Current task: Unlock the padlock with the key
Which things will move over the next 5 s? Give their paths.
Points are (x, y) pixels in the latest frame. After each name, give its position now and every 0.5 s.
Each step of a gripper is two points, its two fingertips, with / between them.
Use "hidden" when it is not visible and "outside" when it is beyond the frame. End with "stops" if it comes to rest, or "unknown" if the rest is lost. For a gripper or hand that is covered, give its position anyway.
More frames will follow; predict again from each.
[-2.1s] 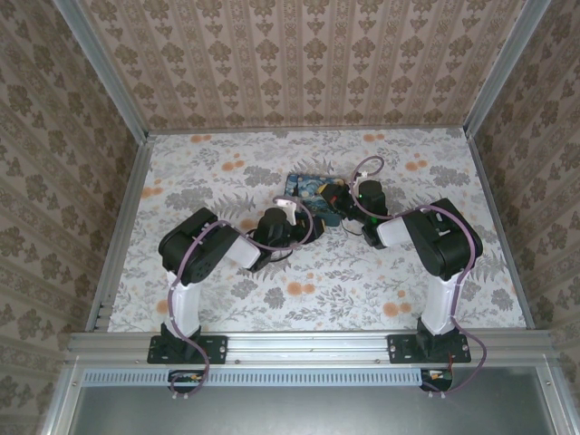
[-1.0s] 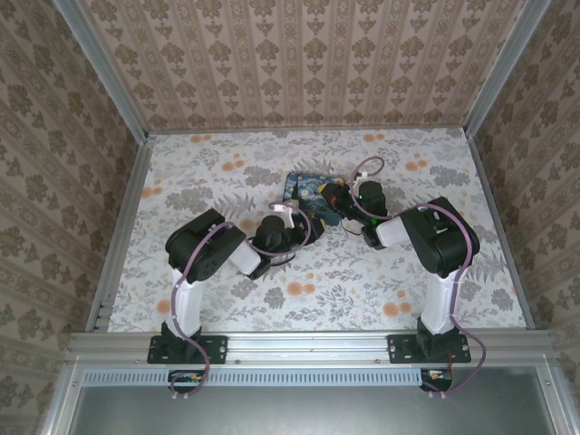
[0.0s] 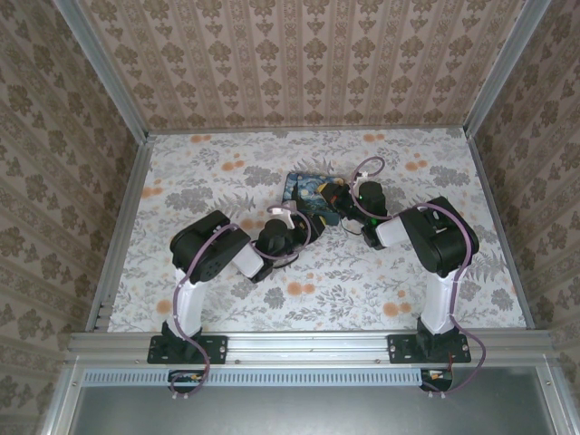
robot's left gripper: (315, 224)/(324, 220) (314, 225)/(323, 222) (313, 224)/(321, 221) (312, 222)/(318, 220) (312, 221)/(314, 220) (312, 219)/(313, 219) (305, 220)/(305, 220) (304, 223)/(304, 223) (307, 225)/(307, 225) (305, 225)/(305, 225) (309, 223)/(309, 223)
robot's right gripper: (319, 188)/(319, 188) (319, 188)/(319, 188) (319, 188)/(319, 188) (319, 188)/(319, 188) (319, 187)/(319, 188) (319, 187)/(319, 188) (324, 202)/(325, 202) (320, 242)/(321, 242) (322, 247)/(322, 248) (321, 244)/(322, 244) (320, 242)/(321, 243)

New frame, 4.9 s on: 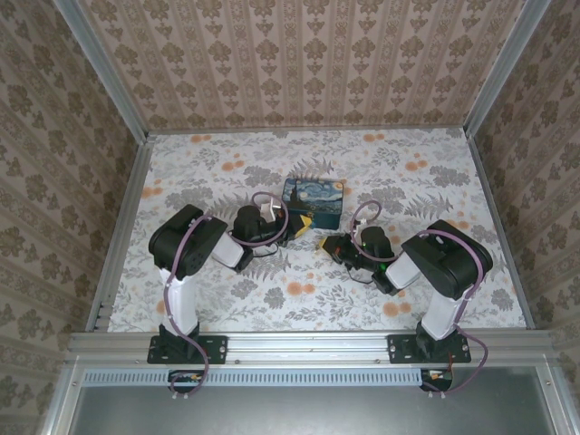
robot's right gripper: (320, 242)/(321, 243) (322, 240)/(322, 240) (324, 239)/(324, 240) (322, 234)/(322, 234) (321, 233)/(322, 233) (322, 233)/(322, 233) (322, 231)/(323, 232) (326, 226)/(326, 227) (324, 225)/(324, 226) (322, 221)/(322, 222) (320, 218)/(320, 219)

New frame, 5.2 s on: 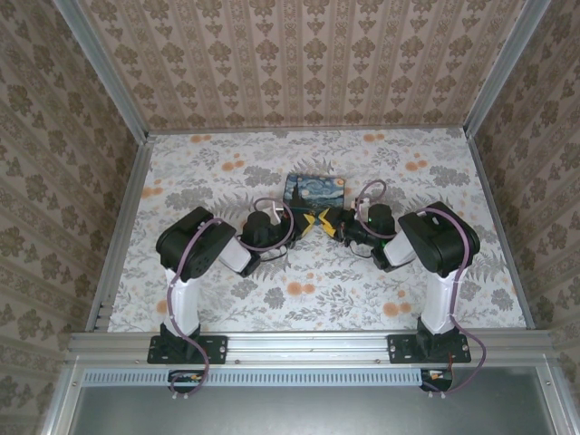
robot's left gripper: (313, 221)/(313, 221) (309, 226)/(309, 226) (310, 227)/(310, 227) (310, 227)/(310, 227) (310, 227)/(310, 227) (310, 228)/(310, 228) (310, 227)/(310, 227) (310, 228)/(310, 228) (309, 229)/(309, 229) (303, 228)/(304, 225) (303, 234)/(306, 227)
robot's right gripper: (320, 215)/(321, 221) (326, 227)/(331, 237) (321, 239)/(335, 236) (323, 250)/(336, 241) (319, 242)/(330, 233) (317, 235)/(324, 229) (319, 232)/(319, 232) (315, 235)/(323, 232) (316, 228)/(326, 226) (312, 217)/(321, 217) (312, 213)/(321, 214)

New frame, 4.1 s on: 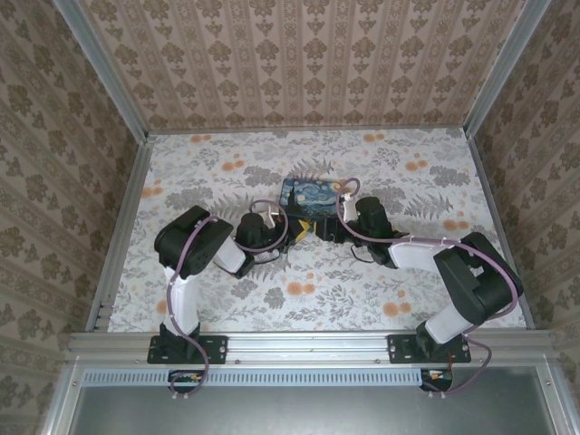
robot's left gripper: (308, 228)/(308, 228) (304, 237)/(306, 232) (300, 230)/(304, 222) (285, 210)/(291, 201) (271, 206)/(283, 199) (267, 209)/(280, 202) (267, 209)/(280, 202) (267, 210)/(280, 202) (269, 201)/(286, 198) (273, 204)/(292, 207) (278, 203)/(297, 209)
robot's right gripper: (314, 226)/(325, 224) (312, 218)/(322, 218) (313, 212)/(322, 214) (318, 225)/(329, 226) (315, 225)/(326, 226) (313, 224)/(321, 224) (313, 225)/(319, 226) (315, 226)/(316, 226) (318, 227)/(319, 228) (322, 227)/(322, 227) (324, 226)/(324, 226)

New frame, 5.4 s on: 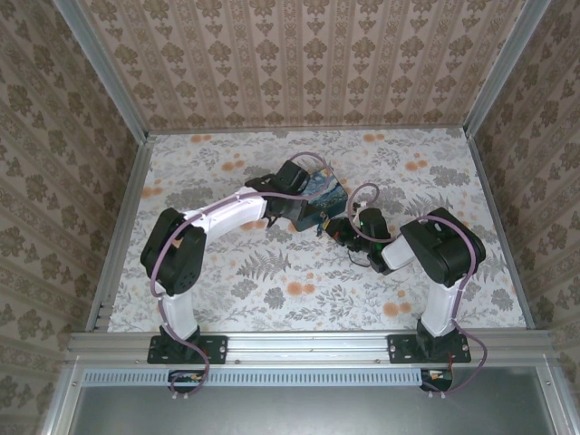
Starry Night tin box: (317, 199) (318, 198) (318, 196) (319, 193) (321, 192) (323, 190) (335, 178) (341, 185) (336, 196) (331, 202) (329, 202)
small blue padlock: (320, 227) (323, 222) (326, 217) (329, 214) (334, 211) (336, 208) (350, 195) (353, 205) (348, 216) (344, 223) (344, 220)
small metal key: (318, 235) (320, 229) (322, 224) (327, 221) (331, 217) (333, 215) (345, 202) (348, 212) (342, 223) stops
robot's left gripper: (279, 203)/(298, 210) (282, 203)/(300, 210) (285, 202)/(303, 209) (288, 202)/(305, 208) (292, 200)/(308, 207) (294, 199)/(310, 206) (286, 222)/(301, 229) (283, 221)/(299, 229) (299, 199)/(317, 208) (304, 206)/(321, 216) (306, 205)/(322, 216)
robot's right gripper: (326, 225)/(326, 225) (327, 221)/(328, 221) (331, 217)/(332, 217) (335, 210)/(335, 210) (340, 207)/(341, 208) (342, 206)/(343, 207) (355, 193)/(355, 194) (357, 204)/(357, 204) (348, 220)/(348, 220) stops

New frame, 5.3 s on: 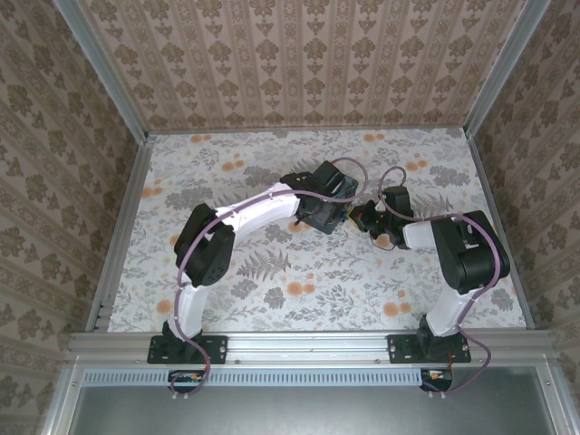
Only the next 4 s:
small blue padlock: (344, 217) (346, 212) (351, 213) (343, 226) (313, 255) (308, 268) stops
small metal key: (341, 224) (343, 219) (348, 220) (341, 233) (313, 264) (308, 278) stops
robot's left gripper: (308, 205)/(324, 215) (311, 205)/(326, 215) (312, 204)/(327, 214) (308, 202)/(328, 213) (287, 193)/(316, 202) (251, 204)/(282, 208) (223, 204)/(256, 203) (174, 196)/(209, 193) (168, 213)/(200, 210)
robot's right gripper: (349, 215)/(349, 215) (349, 210)/(350, 211) (357, 210)/(357, 210) (356, 218)/(356, 218) (317, 256)/(318, 256) (308, 266)/(315, 269) (339, 223)/(359, 237) (397, 186)/(427, 200) (405, 202)/(437, 212)

